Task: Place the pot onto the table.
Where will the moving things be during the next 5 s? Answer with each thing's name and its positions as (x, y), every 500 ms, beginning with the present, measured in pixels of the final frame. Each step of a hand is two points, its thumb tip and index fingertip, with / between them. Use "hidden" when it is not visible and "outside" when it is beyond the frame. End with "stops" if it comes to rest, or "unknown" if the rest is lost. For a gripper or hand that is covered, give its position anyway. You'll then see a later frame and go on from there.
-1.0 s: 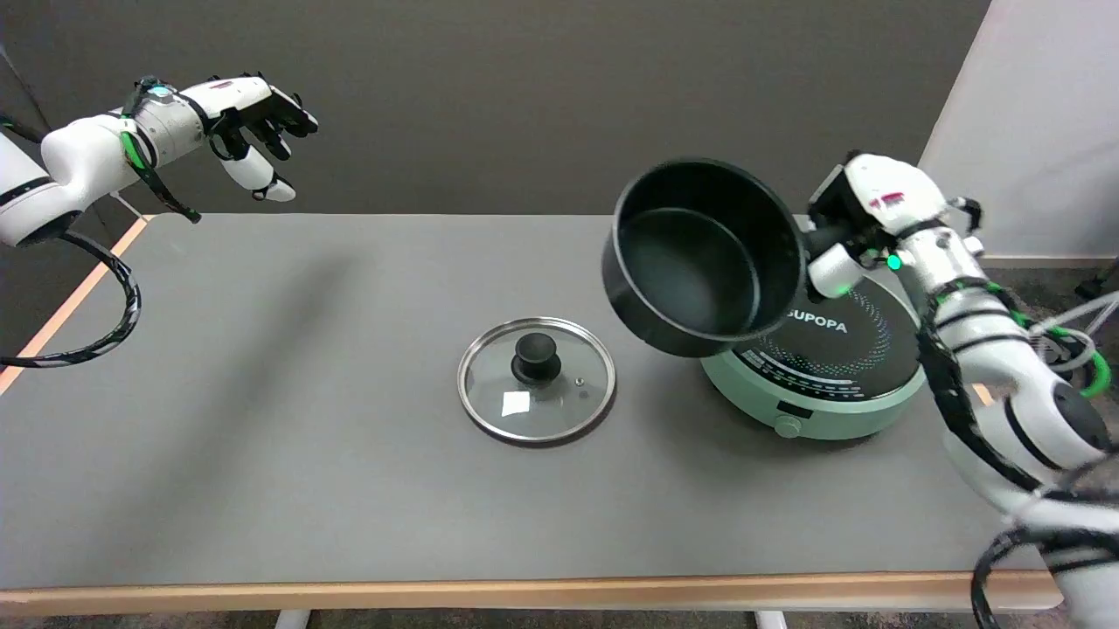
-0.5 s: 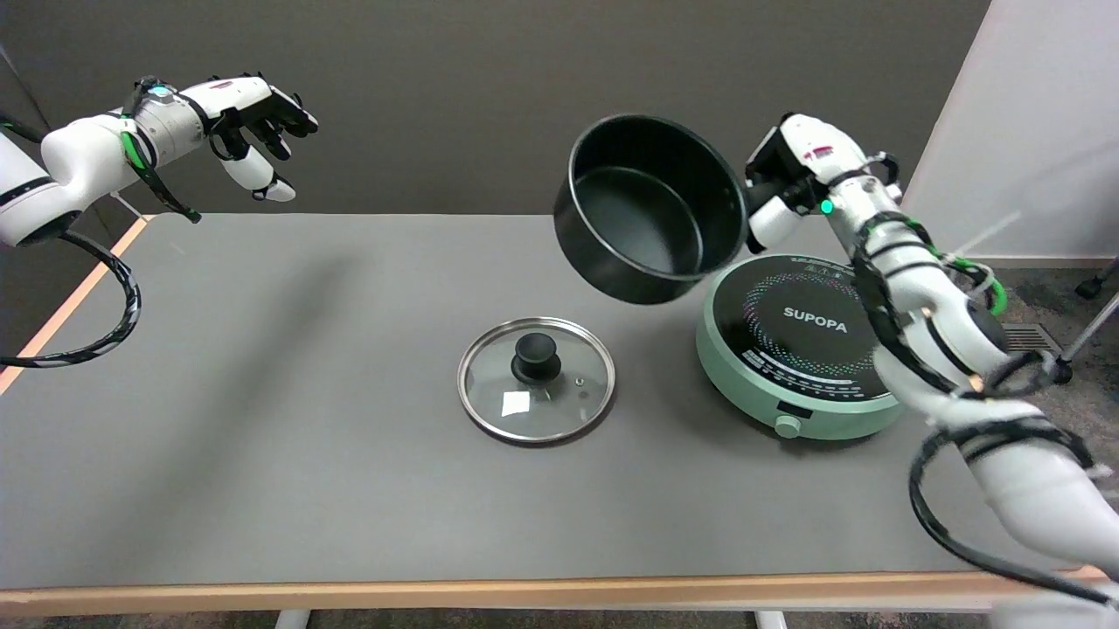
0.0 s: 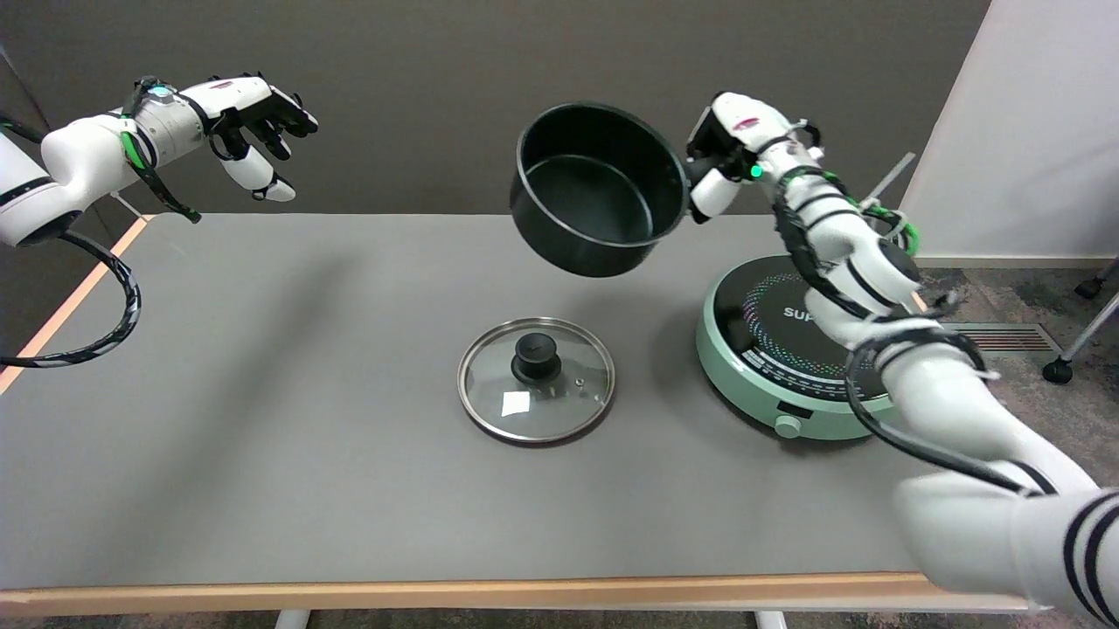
black saucepan: (608, 189) (567, 211) (556, 231) (577, 240) (590, 243) (594, 236) (596, 225) (590, 218) (580, 216) (569, 227) (555, 231)
right robot hand: (698, 217)/(696, 175) (656, 223)/(651, 182) (643, 236)/(638, 198) (661, 248)/(660, 213) (668, 256)/(674, 222) (665, 256)/(679, 223) (663, 253)/(682, 222) (659, 255)/(678, 225) (653, 261)/(669, 231) (644, 267)/(658, 237) (634, 266)/(645, 235)

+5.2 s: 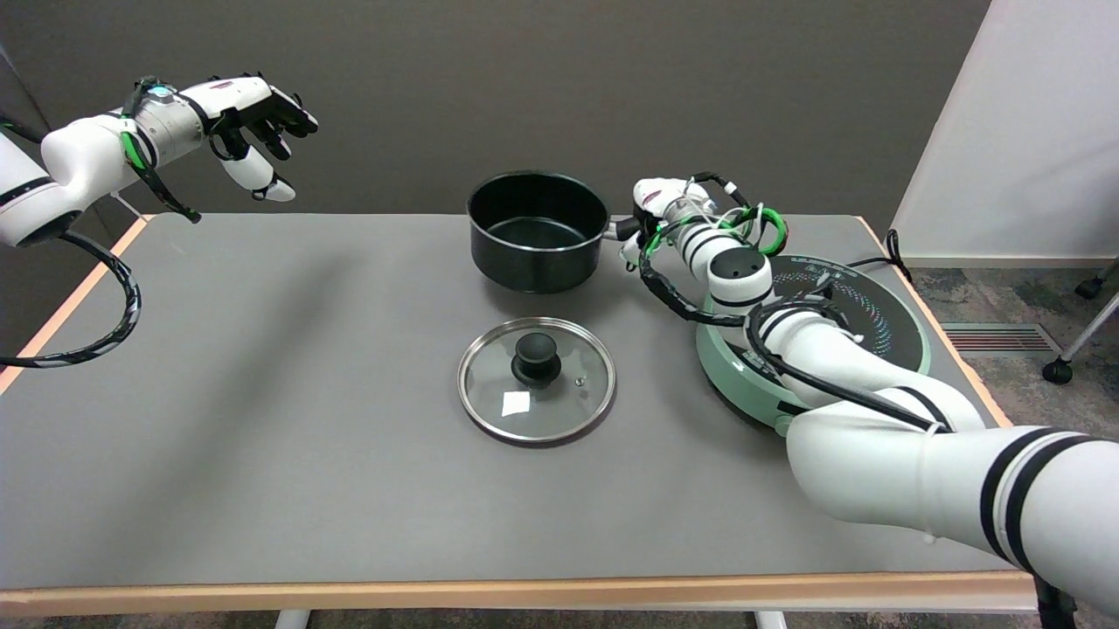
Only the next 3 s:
right robot hand: (629, 266)/(640, 234) (625, 276)/(633, 243) (622, 279)/(630, 246) (625, 285)/(626, 234) (632, 293)/(621, 194) (632, 247)/(642, 134) (640, 138)/(696, 68)

